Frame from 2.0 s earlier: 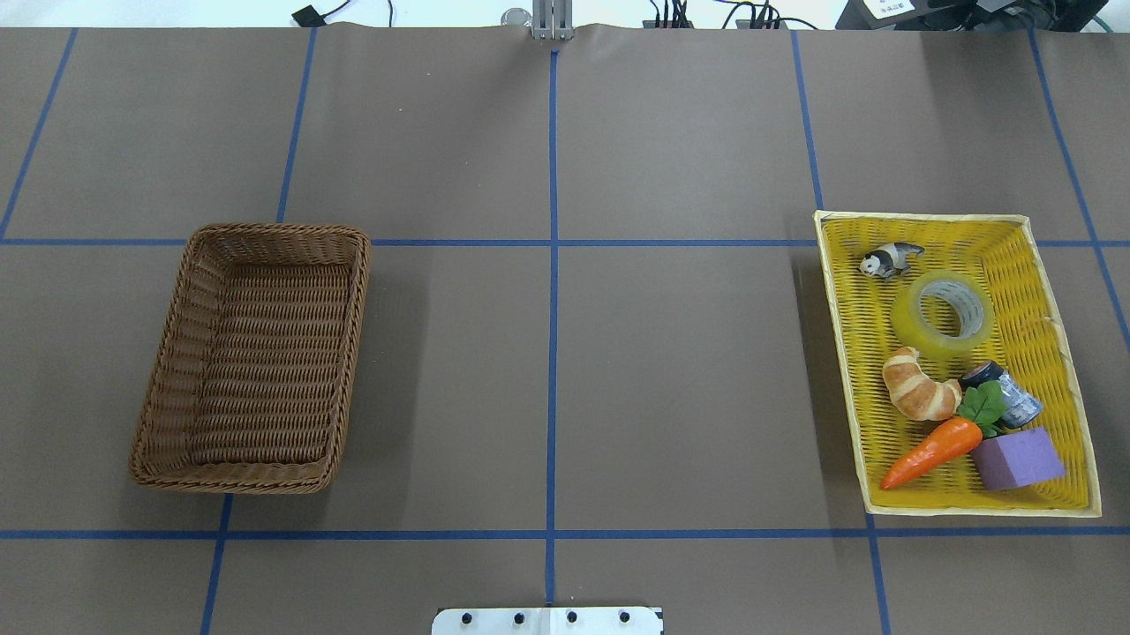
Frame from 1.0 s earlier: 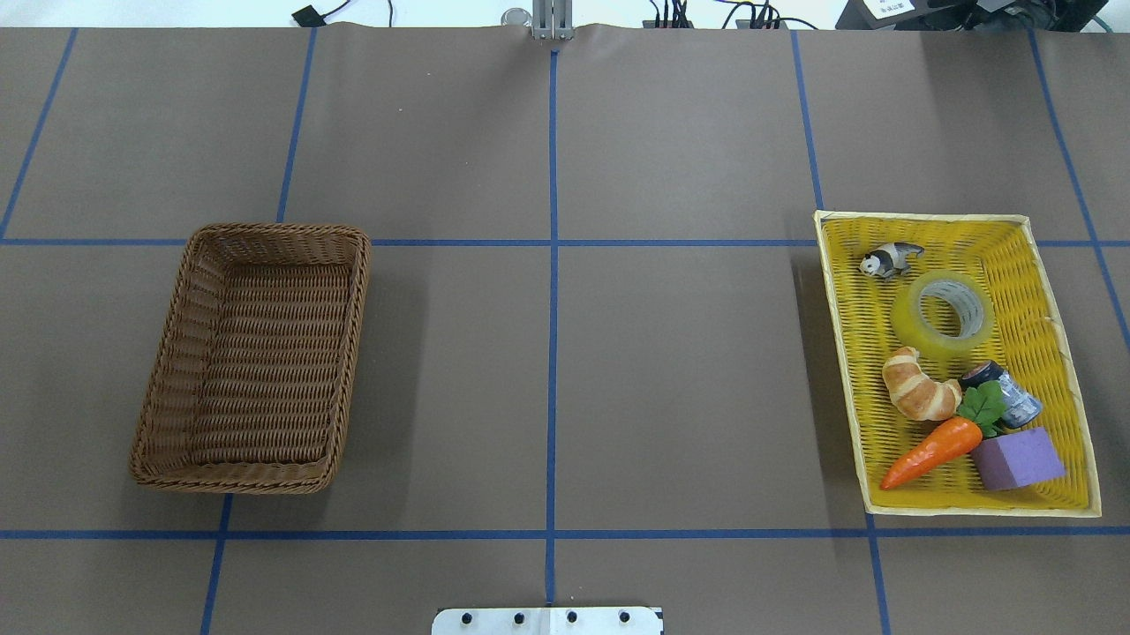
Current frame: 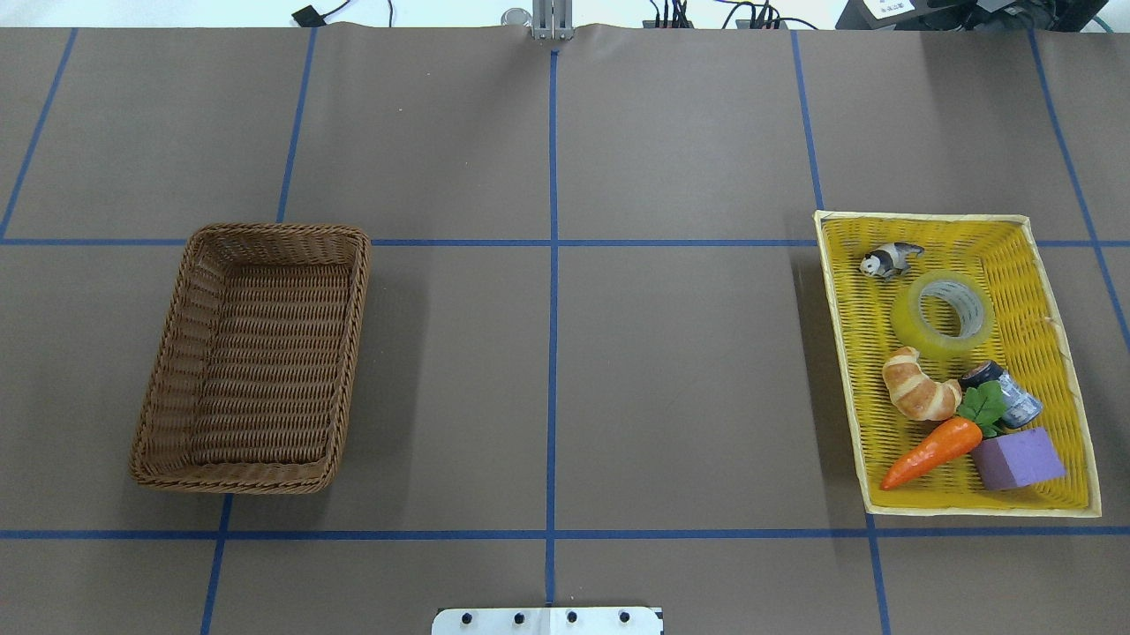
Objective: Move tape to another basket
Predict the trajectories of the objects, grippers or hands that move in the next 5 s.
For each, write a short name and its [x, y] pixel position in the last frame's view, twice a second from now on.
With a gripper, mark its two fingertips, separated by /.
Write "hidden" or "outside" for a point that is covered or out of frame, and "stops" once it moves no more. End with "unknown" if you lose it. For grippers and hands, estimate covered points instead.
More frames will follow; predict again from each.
robot's right gripper: outside outside outside outside [1088, 172]/outside [1014, 229]/[1060, 201] [983, 272]/[1027, 242] [965, 296]/[1007, 265] [957, 309]/[998, 279] [954, 312]/[992, 283] [968, 299]/[981, 289]

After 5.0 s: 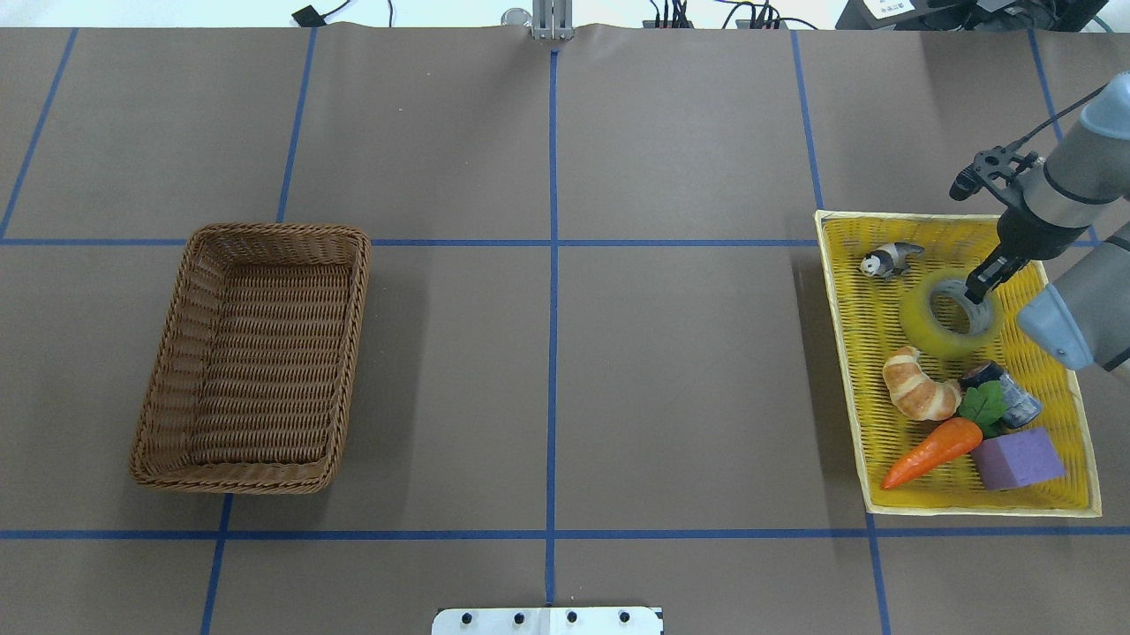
yellow tape roll: [950, 312] [947, 288] [945, 239] [883, 176] [814, 144] [756, 142] [674, 168] [575, 205] [512, 241] [502, 267] [492, 294]
robot's left gripper: outside outside outside outside outside outside/[0, 132] [50, 152]/[79, 134] [209, 168]/[205, 112] [400, 204]/[380, 121] [464, 242]/[444, 149] [481, 256]/[467, 177]
robot's right gripper: [969, 298]/[980, 289] [965, 275]/[974, 267] [965, 226]/[974, 220] [913, 171]/[924, 167] [843, 147]/[855, 148] [788, 150]/[798, 153] [704, 185]/[712, 190] [604, 218]/[612, 223] [542, 258]/[552, 264] [528, 301]/[538, 305] [519, 322]/[529, 326]

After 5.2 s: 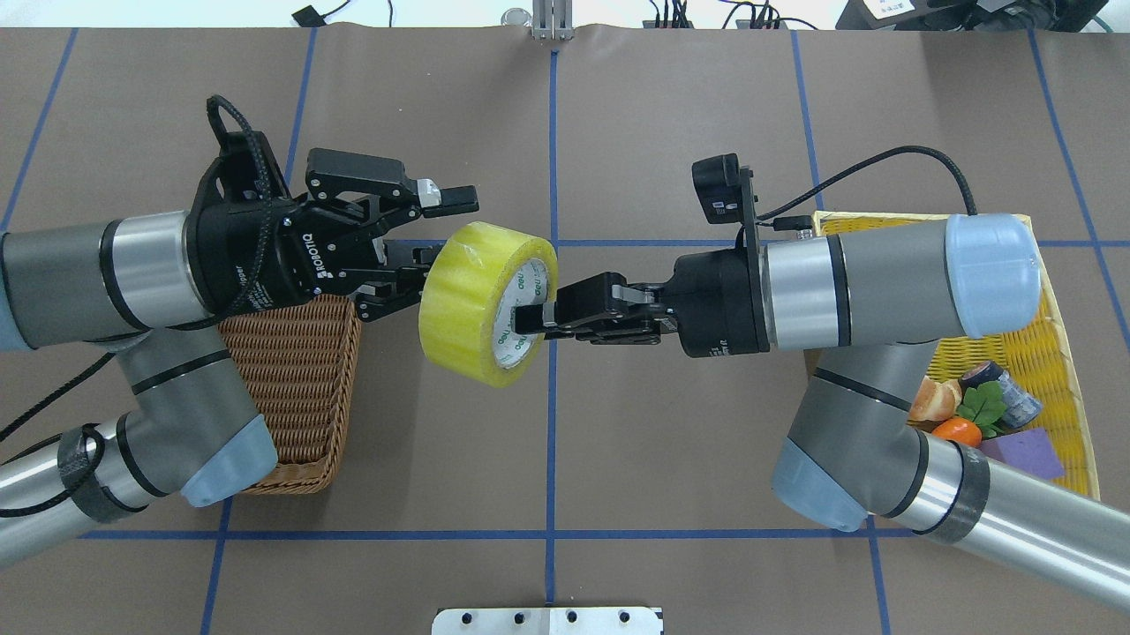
yellow tape roll: [489, 303] [500, 296] [523, 284] [522, 286] [514, 289] [501, 292] [485, 288] [478, 291] [454, 286] [385, 249] [318, 224]
robot's left gripper: [485, 248]/[476, 192] [478, 241]/[474, 211] [458, 276]/[445, 199] [462, 279]/[445, 192] [472, 274]/[459, 197] [479, 275]/[468, 206] [484, 258]/[478, 223] [479, 259]/[476, 233] [474, 253]/[470, 232] [436, 223]/[437, 208] [325, 204]/[335, 197]
robot's right gripper: [519, 322]/[529, 326] [537, 309]/[546, 314] [559, 296]/[568, 302] [556, 299]/[565, 304] [550, 299]/[560, 305] [538, 305]/[547, 310] [506, 286]/[521, 295] [506, 263]/[553, 298] [582, 254]/[625, 285] [748, 160]/[783, 192] [889, 57]/[927, 80]

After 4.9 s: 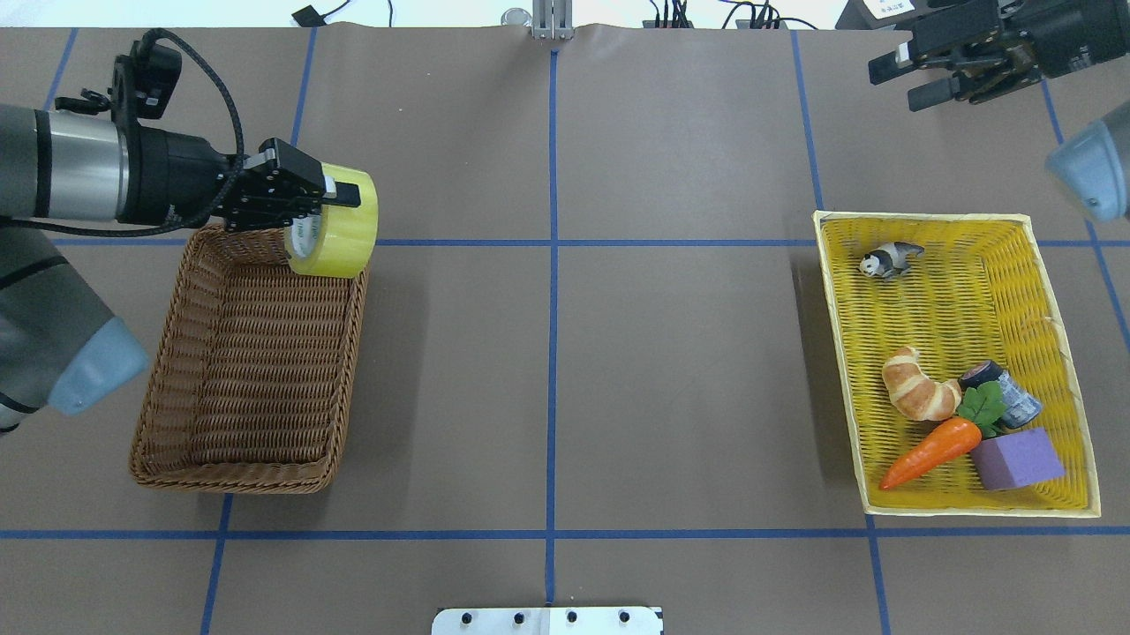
yellow tape roll: [332, 220] [268, 235] [220, 264] [238, 330] [276, 378] stops
robot's left gripper: [352, 205]/[361, 196] [272, 221]/[285, 218] [248, 259]/[263, 259] [267, 335]/[283, 338] [248, 337]/[297, 347] [163, 289]/[234, 307] outside outside outside outside outside
robot's right gripper: [868, 75]/[904, 101] [950, 26]/[1009, 36] [1046, 76]/[1128, 45] [1086, 131]/outside [1105, 167]/outside [1112, 180]/outside [1115, 176]/outside outside outside outside outside

